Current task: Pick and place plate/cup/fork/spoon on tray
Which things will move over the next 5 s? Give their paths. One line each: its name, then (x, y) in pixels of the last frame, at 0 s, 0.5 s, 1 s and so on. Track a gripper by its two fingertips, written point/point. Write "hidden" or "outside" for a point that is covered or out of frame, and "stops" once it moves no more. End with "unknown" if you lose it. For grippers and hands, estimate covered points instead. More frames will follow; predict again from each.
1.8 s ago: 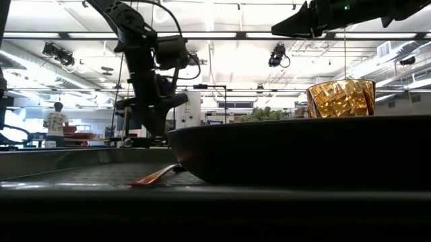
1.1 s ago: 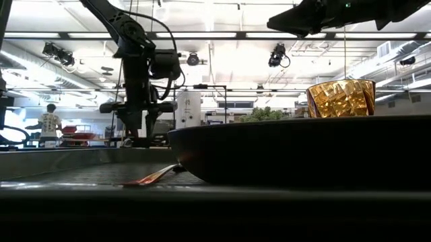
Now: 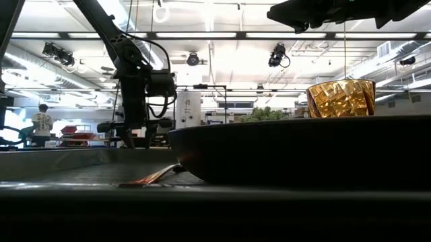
spoon with wooden handle: hidden hidden hidden (145, 145) (146, 139) (146, 131) (146, 118) (135, 131) (88, 163) (83, 167) (88, 168)
robot's left gripper: (135, 158)/(147, 157) (134, 160)/(137, 160) (139, 157)/(142, 156) (149, 146)/(152, 146) (155, 143)/(158, 143) (157, 137)/(161, 137) (160, 124)/(164, 123) (151, 138)/(157, 137) (119, 161)/(127, 159) (114, 173)/(126, 171) (111, 173)/(142, 166)
robot's right gripper: (270, 11)/(267, 15) (270, 11)/(267, 15) (270, 11)/(268, 15) (270, 11)/(268, 15) (270, 12)/(268, 16) (270, 14)/(268, 18) (271, 18)/(268, 22) stops

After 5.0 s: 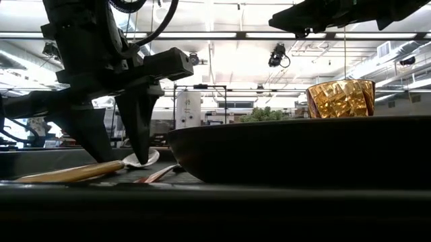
robot's left gripper: (111, 173)/(141, 166) (110, 146)/(139, 139) (155, 94)/(173, 86) (183, 65)/(192, 70) (189, 67)/(191, 75) (173, 95)/(172, 101) (172, 82)/(172, 83) (156, 70)/(156, 70) (156, 58)/(156, 58) (163, 54)/(163, 54) (163, 33)/(163, 33)
robot's right gripper: (273, 19)/(269, 23) (272, 18)/(269, 22) (272, 17)/(269, 21) outside/(267, 2) outside/(269, 1) outside outside/(264, 4) (245, 5)/(246, 12) (227, 5)/(228, 12) outside/(235, 2) outside

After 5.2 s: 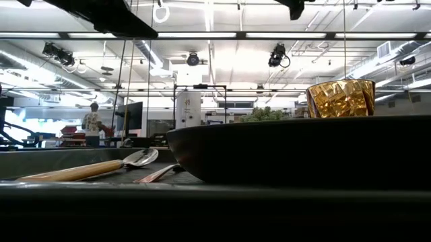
robot's left gripper: (159, 35)/(159, 35) (146, 23)/(146, 23) (133, 18)/(133, 17) (122, 26)/(122, 26) (106, 30)/(106, 30) (104, 32)/(104, 31) (104, 32)/(104, 32) (98, 23)/(98, 23) (94, 38)/(94, 38) (95, 41)/(93, 39) (95, 42)/(92, 39)
robot's right gripper: outside outside outside/(291, 6) (307, 8)/(305, 16) (321, 17)/(318, 26) (332, 24)/(328, 32) (341, 23)/(337, 31) (341, 19)/(338, 26) (338, 27)/(336, 34) stops

